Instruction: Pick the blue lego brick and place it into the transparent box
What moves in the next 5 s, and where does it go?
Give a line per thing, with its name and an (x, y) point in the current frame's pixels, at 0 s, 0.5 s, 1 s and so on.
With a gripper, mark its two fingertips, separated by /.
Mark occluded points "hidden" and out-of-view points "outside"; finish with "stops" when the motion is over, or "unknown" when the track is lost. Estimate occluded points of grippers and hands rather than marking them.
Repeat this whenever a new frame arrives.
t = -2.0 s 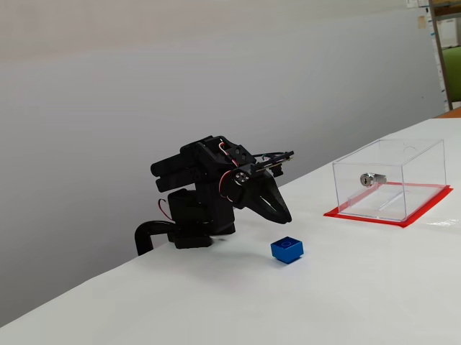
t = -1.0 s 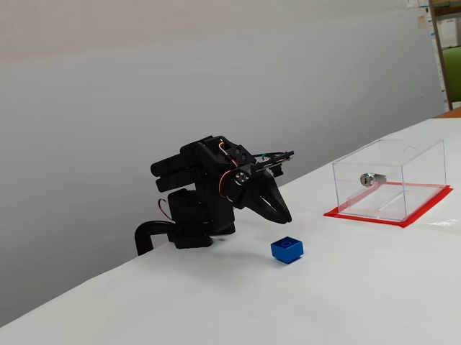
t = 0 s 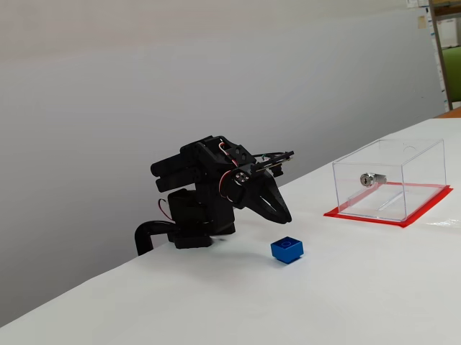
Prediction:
gripper: (285, 236)/(285, 236) (285, 236)/(285, 236) (285, 236)/(285, 236) (285, 236)/(285, 236) (285, 237)/(282, 239) (286, 233)/(273, 240) (283, 230)/(270, 236) (281, 228)/(268, 234) (282, 225)/(263, 234) (289, 225)/(266, 237) (294, 237)/(273, 250)

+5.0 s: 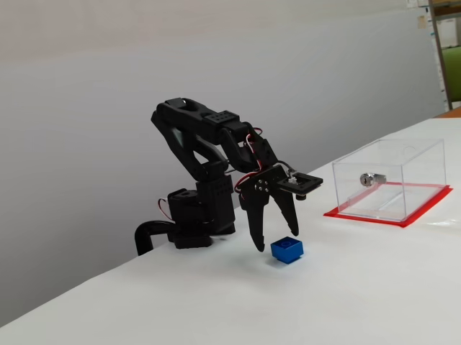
blue lego brick: (287, 250) (287, 250) (287, 250) (288, 250) (290, 249) (294, 239) (310, 191) (330, 149) (358, 141) (387, 132) (386, 132)
gripper: (294, 237)/(273, 250) (297, 244)/(276, 257) (297, 247)/(276, 260) (298, 247)/(279, 259) (298, 247)/(289, 252) (304, 239)/(296, 245) (319, 188)/(310, 193) (335, 138)/(331, 142) (364, 119)/(365, 121) (388, 129)/(392, 131) (387, 130)/(392, 132)

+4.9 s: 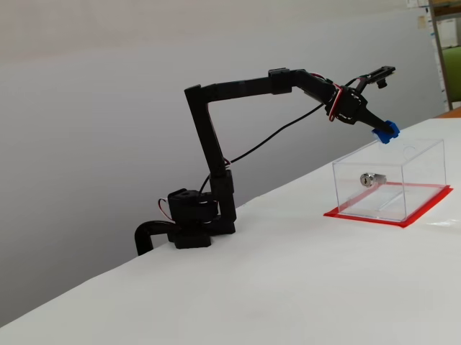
blue lego brick: (386, 132) (386, 132) (391, 184) (392, 191) stops
gripper: (387, 130)/(392, 132) (387, 130)/(392, 132) (388, 130)/(393, 132) (388, 130)/(395, 134) (389, 130)/(393, 132) (381, 121)/(381, 121) (346, 128)/(346, 128) (311, 145)/(311, 146) (297, 182)/(297, 182) (290, 221)/(289, 221) (282, 236)/(282, 236)

